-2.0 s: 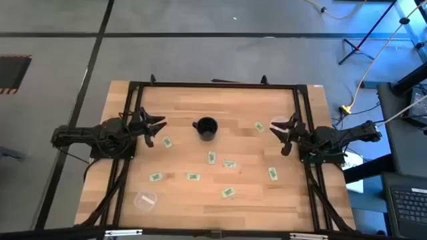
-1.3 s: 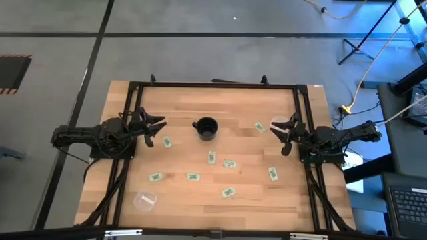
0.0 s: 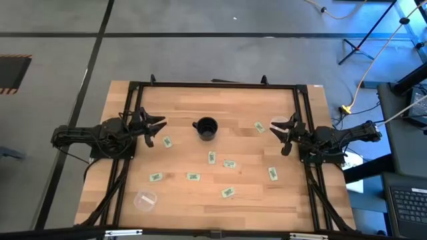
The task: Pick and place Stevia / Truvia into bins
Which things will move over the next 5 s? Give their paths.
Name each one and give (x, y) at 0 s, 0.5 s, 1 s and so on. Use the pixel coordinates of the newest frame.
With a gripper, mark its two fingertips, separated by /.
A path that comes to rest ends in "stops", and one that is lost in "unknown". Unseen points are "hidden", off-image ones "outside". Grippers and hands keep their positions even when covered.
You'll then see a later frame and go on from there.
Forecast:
robot's right gripper: (270, 129)/(271, 124) (270, 129)/(271, 124) (271, 127)/(273, 122) (274, 114)/(277, 109) (261, 118)/(264, 113) (261, 117)/(264, 113) (257, 116)/(260, 112) stops

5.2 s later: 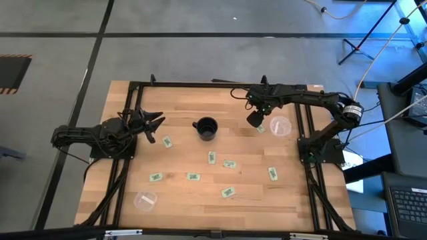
robot's right gripper: (256, 118)/(261, 112) (257, 122)/(262, 116) (254, 124)/(259, 119) (256, 122)/(261, 117) (257, 125)/(262, 120) (258, 124)/(261, 121) (259, 123)/(260, 122) (259, 123)/(259, 122) (259, 119)/(259, 119) (273, 119)/(273, 119) (279, 124)/(279, 124)

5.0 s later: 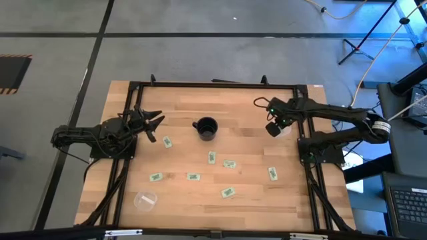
robot's right gripper: (279, 124)/(279, 124) (276, 124)/(277, 124) (275, 125)/(278, 123) (264, 125)/(266, 121) (270, 161)/(270, 157) (281, 180)/(281, 180) (281, 190)/(282, 185) (279, 190)/(279, 182) (276, 187)/(276, 180) (278, 183)/(278, 176) (277, 182)/(277, 176)

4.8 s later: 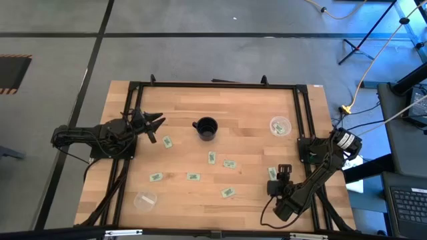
robot's right gripper: (277, 182)/(278, 176) (276, 182)/(276, 176) (276, 182)/(276, 175) (275, 181)/(275, 177) (273, 180)/(273, 176) (274, 180)/(274, 177) (274, 179)/(274, 179) (270, 171)/(270, 171) (280, 132)/(280, 132) (279, 128)/(279, 128) (278, 127)/(278, 127)

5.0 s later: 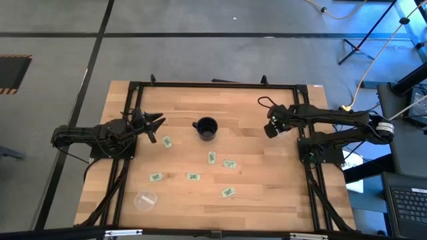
green sweetener packet: (230, 163) (230, 163) (230, 163) (230, 163) (230, 163) (230, 163) (229, 163) (230, 162) (250, 145) hidden hidden
robot's right gripper: (278, 127)/(278, 127) (277, 128)/(278, 127) (265, 121)/(268, 118) (243, 143)/(244, 139) (236, 162)/(236, 157) (233, 166)/(233, 161) (234, 165)/(234, 162) (235, 164)/(235, 163) (253, 146)/(253, 145) (284, 125)/(284, 125) (283, 129)/(283, 129)

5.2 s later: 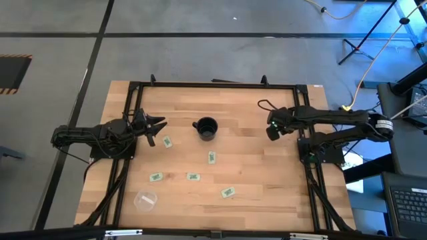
green sweetener packet: (228, 192) (228, 192) (228, 192) (228, 192) (228, 192) (228, 192) (227, 190) (231, 187) (258, 153) hidden hidden
robot's right gripper: (282, 129)/(282, 129) (281, 130)/(282, 129) (271, 125)/(275, 122) (243, 157)/(243, 152) (235, 184)/(234, 179) (232, 191)/(231, 186) (232, 189)/(232, 187) (234, 188)/(234, 188) (257, 147)/(257, 147) (284, 128)/(284, 128) (283, 129)/(283, 129)

